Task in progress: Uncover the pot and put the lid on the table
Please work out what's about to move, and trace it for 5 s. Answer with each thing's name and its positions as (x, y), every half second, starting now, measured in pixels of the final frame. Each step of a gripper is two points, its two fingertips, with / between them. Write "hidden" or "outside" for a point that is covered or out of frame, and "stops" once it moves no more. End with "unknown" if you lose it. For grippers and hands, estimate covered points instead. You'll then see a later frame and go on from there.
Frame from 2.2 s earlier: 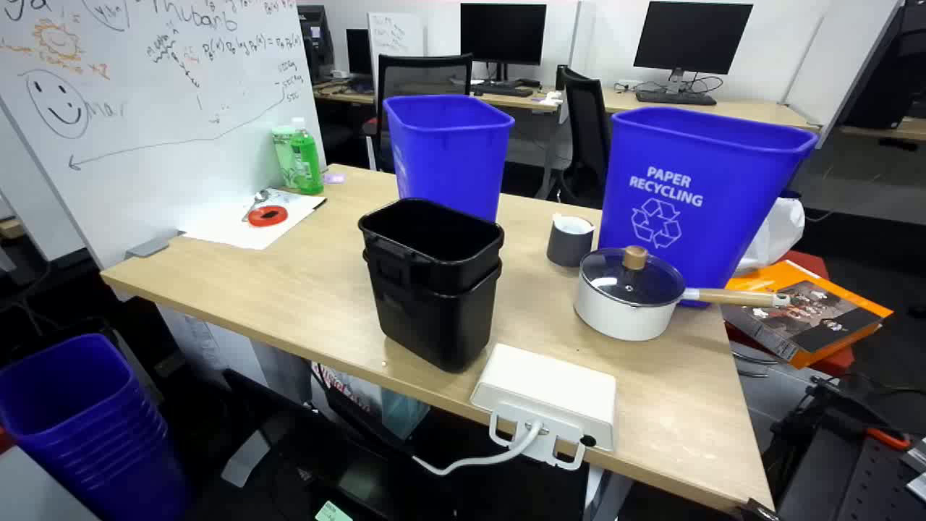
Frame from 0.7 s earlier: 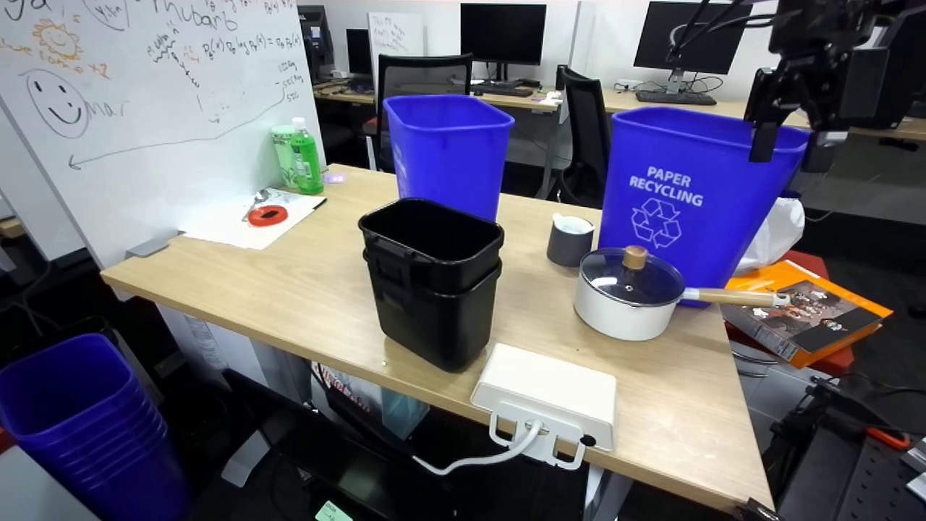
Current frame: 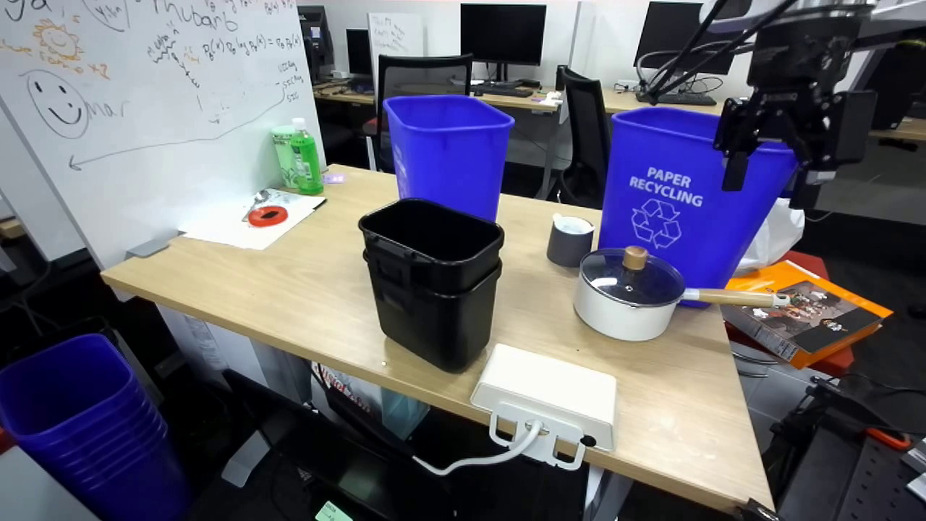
gripper: (732, 189)/(796, 206) (683, 239)/(756, 263) (647, 252)/(712, 276) (629, 241)/(687, 265) (622, 247)/(677, 268) (619, 247)/(671, 268) (602, 256)/(638, 272) (610, 256)/(625, 262) (600, 249)/(639, 266) (592, 243)/(640, 263) (595, 242)/(637, 258)

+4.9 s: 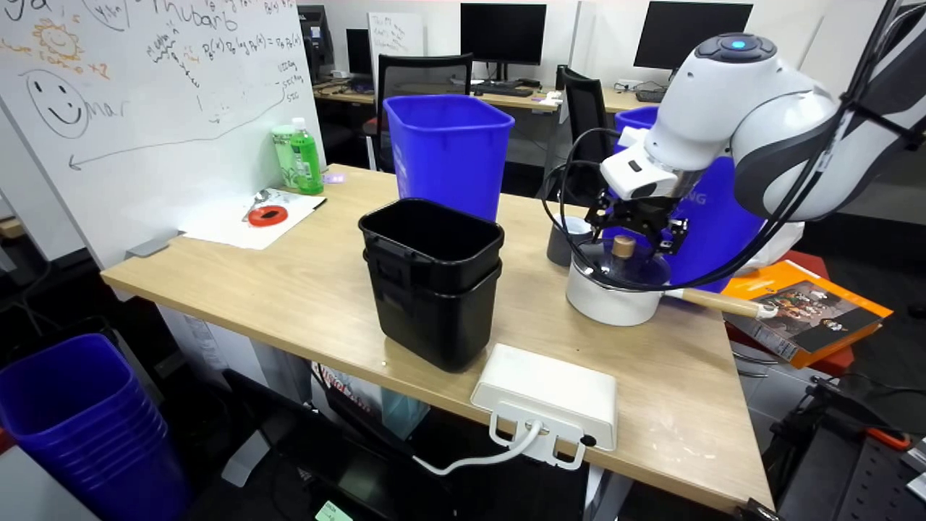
glass lid with wooden knob: (621, 263) (617, 259) (611, 252) (633, 260) (705, 299) (762, 332) (757, 344) (752, 355) (753, 355) (735, 380) (709, 407)
gripper: (596, 241)/(643, 259) (603, 241)/(626, 249) (606, 228)/(626, 237) (603, 227)/(625, 238) (678, 260)/(710, 270) (745, 300)/(783, 314) (745, 309)/(781, 323) (734, 322)/(767, 337) (739, 316)/(772, 332) (713, 344)/(744, 362) (694, 378)/(723, 396)

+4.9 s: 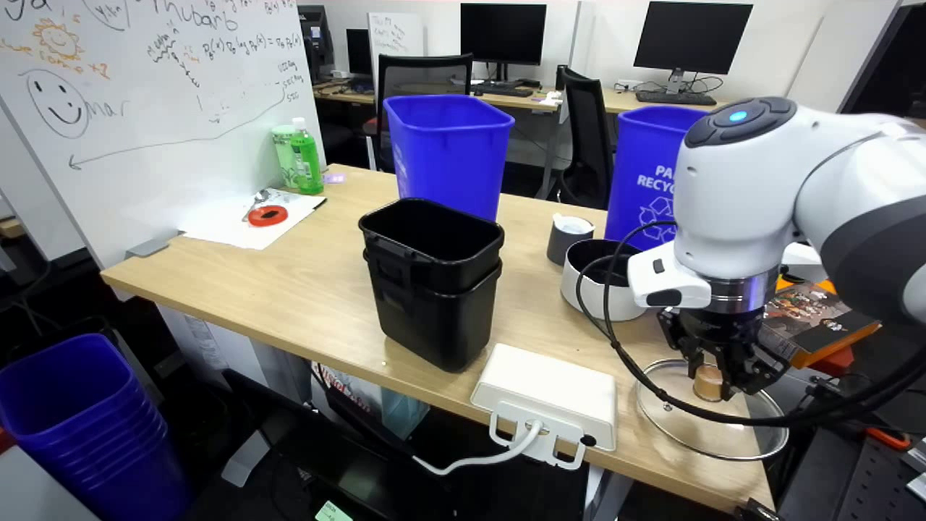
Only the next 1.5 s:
glass lid with wooden knob: (710, 408) (703, 402) (695, 394) (693, 392)
gripper: (695, 375)/(723, 393) (691, 370)/(718, 387) (684, 364)/(710, 382) (643, 342)/(691, 379)

